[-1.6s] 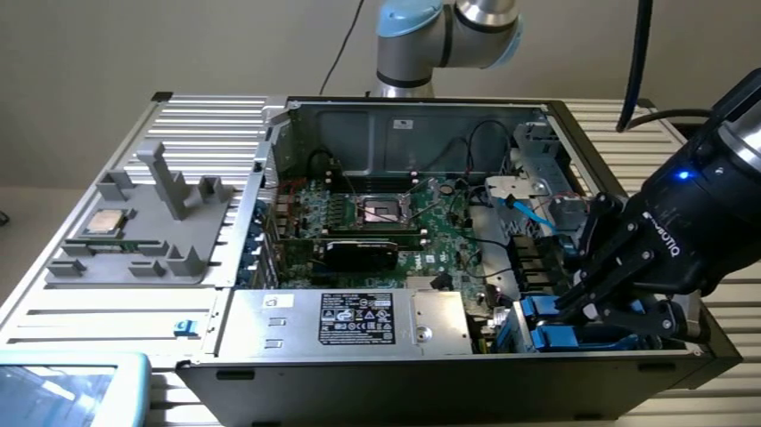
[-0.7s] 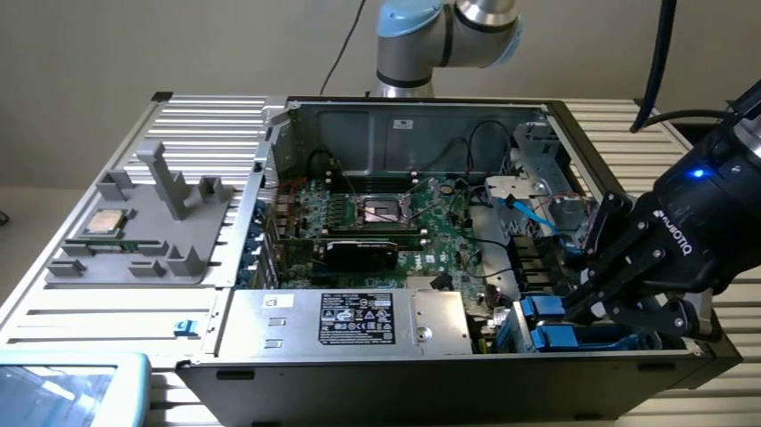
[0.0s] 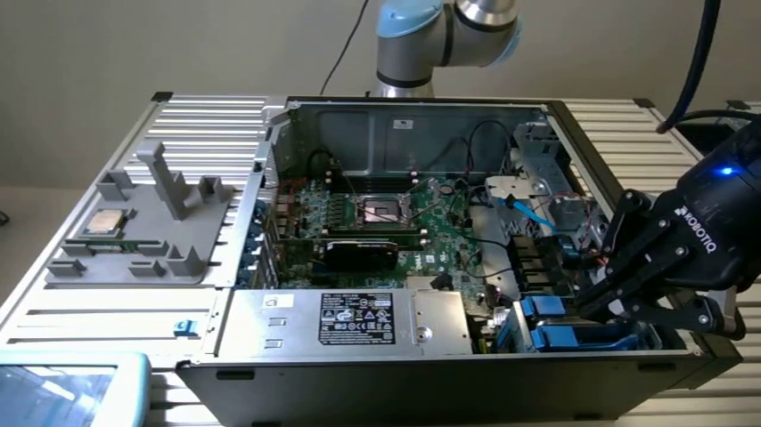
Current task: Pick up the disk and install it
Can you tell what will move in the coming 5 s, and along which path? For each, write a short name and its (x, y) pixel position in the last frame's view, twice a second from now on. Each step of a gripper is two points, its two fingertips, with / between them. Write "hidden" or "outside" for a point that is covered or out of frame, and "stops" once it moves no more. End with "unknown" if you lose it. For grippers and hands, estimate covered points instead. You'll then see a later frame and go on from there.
gripper: (594, 314)/(591, 308) (597, 314)/(594, 308) (598, 314)/(595, 308) (596, 310)/(593, 304) (594, 302)/(592, 296) stops

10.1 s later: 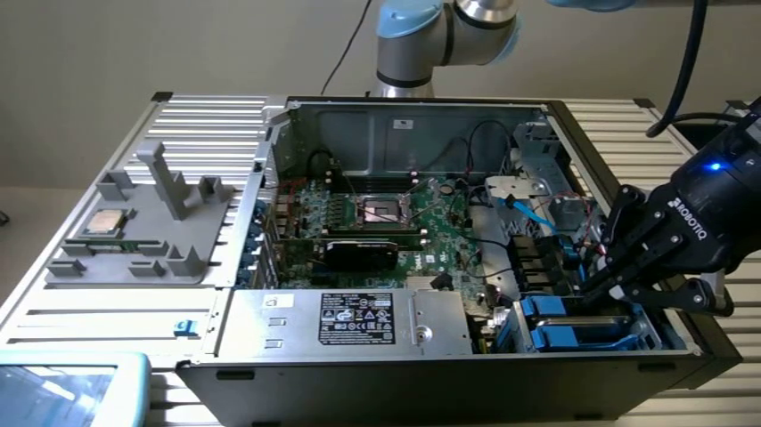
gripper: (594, 301)/(591, 295) (594, 301)/(591, 295) (599, 310)/(588, 285) (608, 313)/(588, 272) (614, 311)/(591, 265) (618, 305)/(595, 258) (627, 294)/(602, 247) (641, 280)/(613, 232) stops

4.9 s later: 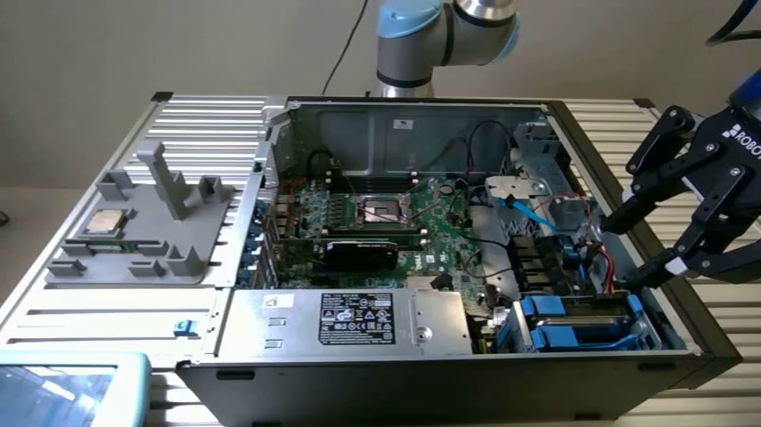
gripper: (642, 279)/(614, 231) (637, 280)/(610, 231) (625, 282)/(598, 233) (638, 290)/(609, 242) (664, 303)/(631, 255) (673, 308)/(637, 260) (687, 308)/(651, 260) (701, 309)/(663, 261) (696, 310)/(659, 261) (691, 310)/(655, 261) (689, 311)/(654, 263)

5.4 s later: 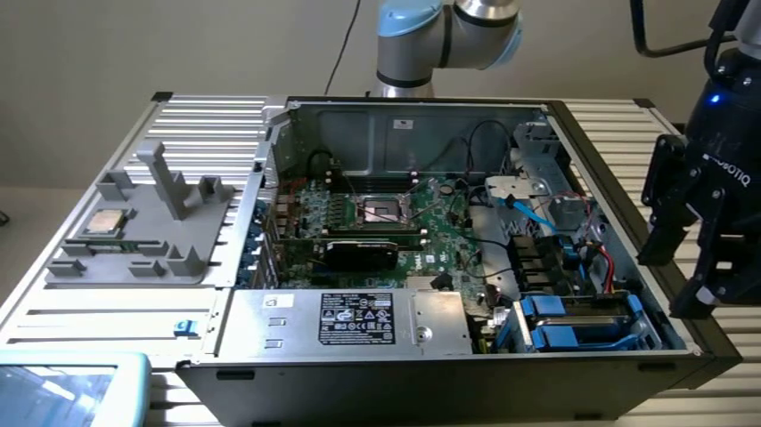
gripper: (687, 312)/(654, 264) (677, 313)/(647, 265) (659, 311)/(633, 264) (633, 306)/(610, 261) (630, 304)/(608, 260) (621, 303)/(600, 259) (608, 298)/(589, 255) (605, 293)/(587, 251) (609, 291)/(590, 249) (602, 286)/(584, 245) (593, 283)/(576, 242)

